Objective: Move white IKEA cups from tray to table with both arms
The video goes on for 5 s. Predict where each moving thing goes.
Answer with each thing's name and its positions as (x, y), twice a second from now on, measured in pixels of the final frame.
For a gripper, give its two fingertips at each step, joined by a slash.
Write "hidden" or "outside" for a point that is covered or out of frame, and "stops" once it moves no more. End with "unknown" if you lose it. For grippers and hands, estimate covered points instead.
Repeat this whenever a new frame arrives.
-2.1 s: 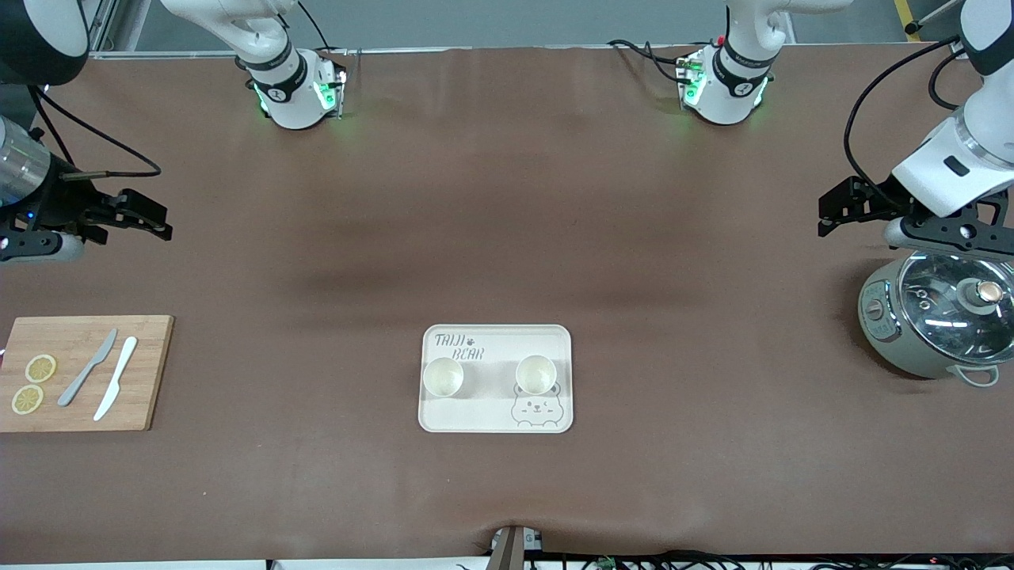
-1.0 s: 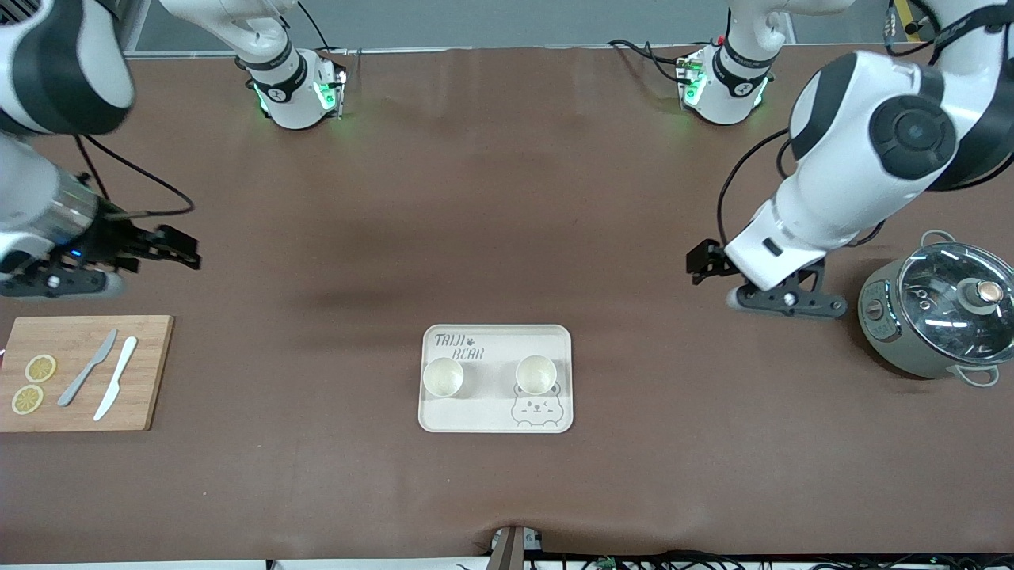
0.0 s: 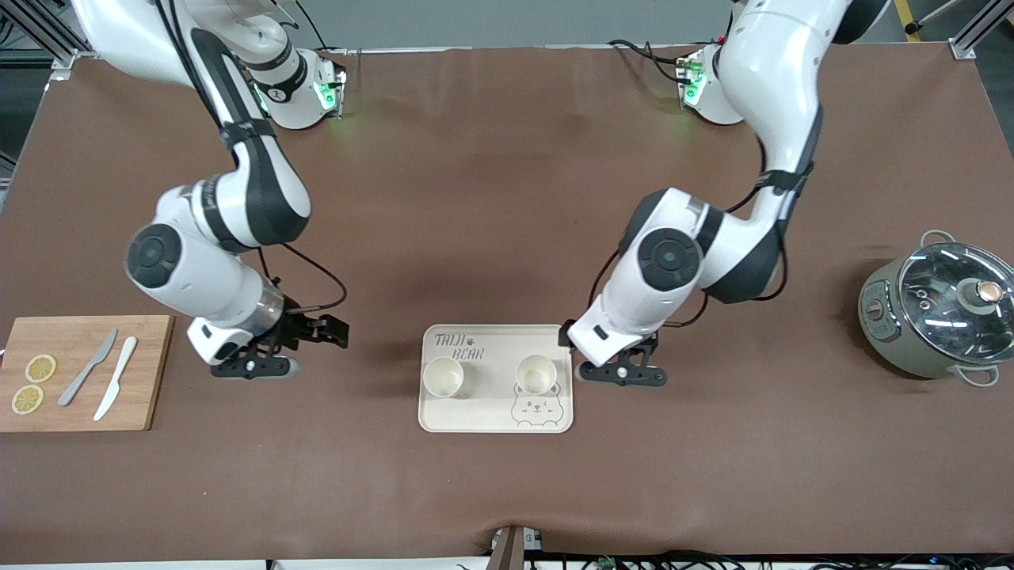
white cup: (444, 377) (444, 377) (444, 377) (444, 377) (444, 377) (444, 377) (434, 382) (378, 390) (319, 392) (264, 391) (242, 389)
white cup: (535, 375) (535, 375) (535, 375) (535, 375) (535, 375) (535, 375) (535, 375) (546, 377) (597, 355) (670, 315) (713, 293)
robot's left gripper: (572, 348)/(621, 353) (547, 361)/(594, 366) (544, 372)/(590, 378) (540, 378)/(585, 384) (539, 379)/(584, 385) (535, 378)/(569, 379) (549, 379)/(551, 379) (550, 384)/(551, 384) (597, 367)/(599, 367) (692, 321)/(693, 321) (728, 286)/(730, 287)
robot's right gripper: (299, 345)/(345, 342) (362, 355)/(406, 355) (376, 370)/(420, 372) (401, 375)/(444, 378) (412, 379)/(440, 380) (426, 380)/(429, 380) (422, 385)/(423, 385) (365, 390)/(367, 390) (287, 400)/(289, 400) (237, 398)/(239, 398) (217, 397)/(218, 397)

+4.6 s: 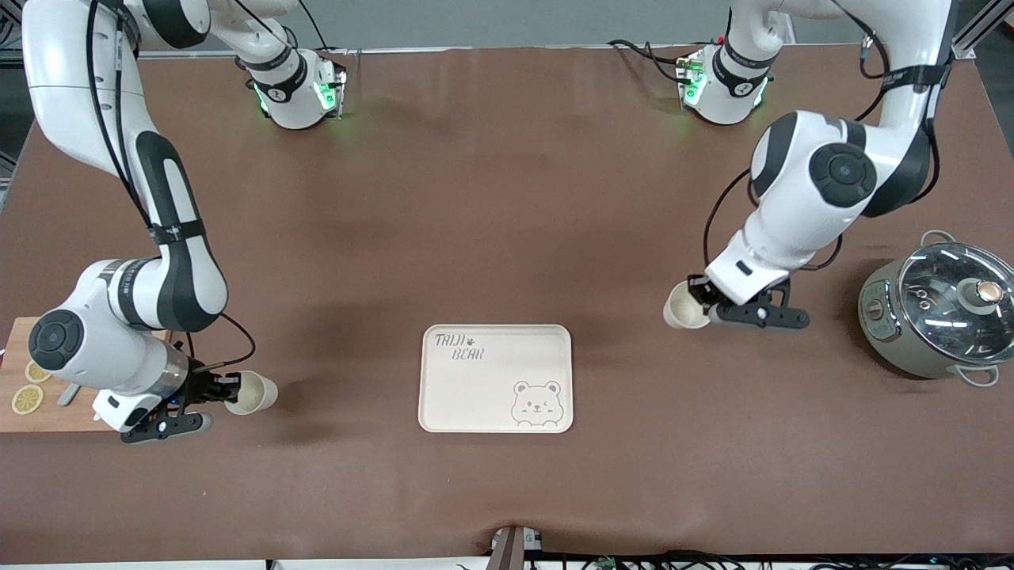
white cup: (688, 306) (721, 289) (750, 287) (749, 298) (739, 306) stops
robot's left gripper: (706, 309)/(708, 309) (736, 286)/(738, 286) (773, 293)/(774, 293) (766, 305)/(767, 305) (754, 312)/(755, 313) (751, 314)/(754, 315) (737, 309)/(770, 319) (739, 303)/(783, 314) (750, 309)/(798, 314) (746, 288)/(802, 293) (793, 235)/(856, 243)
robot's right gripper: (231, 398)/(232, 397) (214, 395)/(215, 395) (214, 395)/(225, 392) (195, 398)/(237, 387) (175, 394)/(221, 382) (137, 356)/(187, 343) (101, 297)/(155, 285) (78, 253)/(135, 242) (51, 223)/(114, 216) (55, 219)/(119, 219) (60, 222)/(124, 222)

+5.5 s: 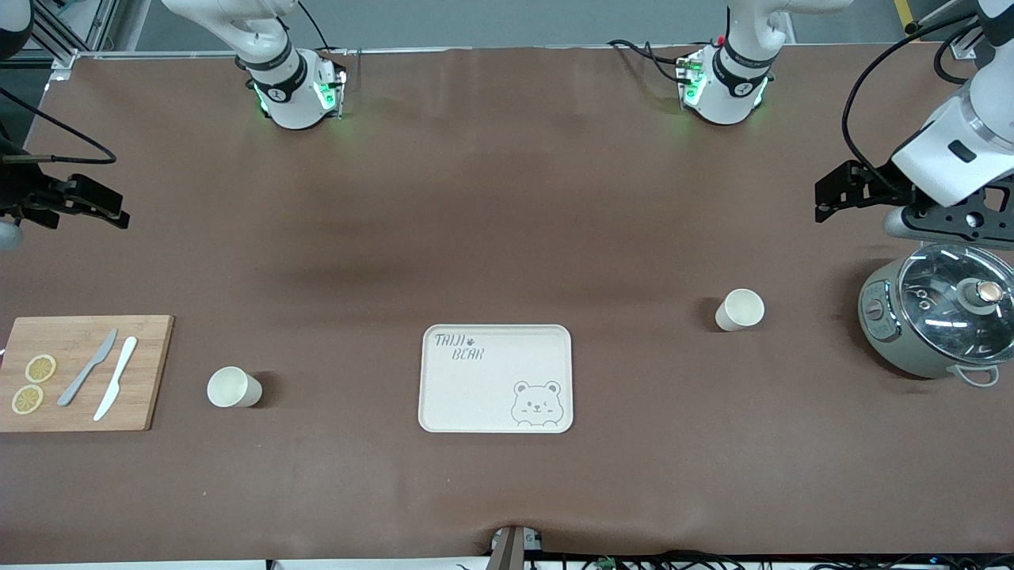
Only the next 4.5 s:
robot's left gripper: (819, 217)/(888, 226) (828, 226)/(898, 235) (829, 233)/(899, 243) stops
robot's right gripper: (60, 222)/(125, 222) (62, 230)/(127, 229) (63, 230)/(127, 229) (67, 231)/(131, 229) (74, 231)/(139, 229) (82, 234)/(147, 230) stops

